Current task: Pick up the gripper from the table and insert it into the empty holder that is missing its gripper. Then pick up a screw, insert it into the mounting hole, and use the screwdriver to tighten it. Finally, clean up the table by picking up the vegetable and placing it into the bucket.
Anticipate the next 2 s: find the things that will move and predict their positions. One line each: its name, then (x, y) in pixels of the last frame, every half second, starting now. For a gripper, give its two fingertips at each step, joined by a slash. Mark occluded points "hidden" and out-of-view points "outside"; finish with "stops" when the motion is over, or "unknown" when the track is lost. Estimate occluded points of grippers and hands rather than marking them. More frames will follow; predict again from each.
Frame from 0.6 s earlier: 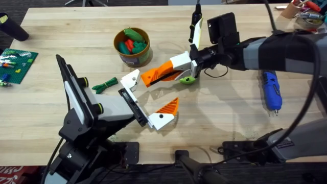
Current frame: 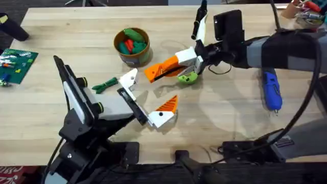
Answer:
orange gripper finger: (157, 73) (148, 78) (145, 75) (144, 77) (140, 77)
right gripper: (160, 70)/(163, 76) (152, 75)/(155, 81) (146, 72)/(150, 79) (144, 75)/(148, 81) (139, 75)/(143, 81)

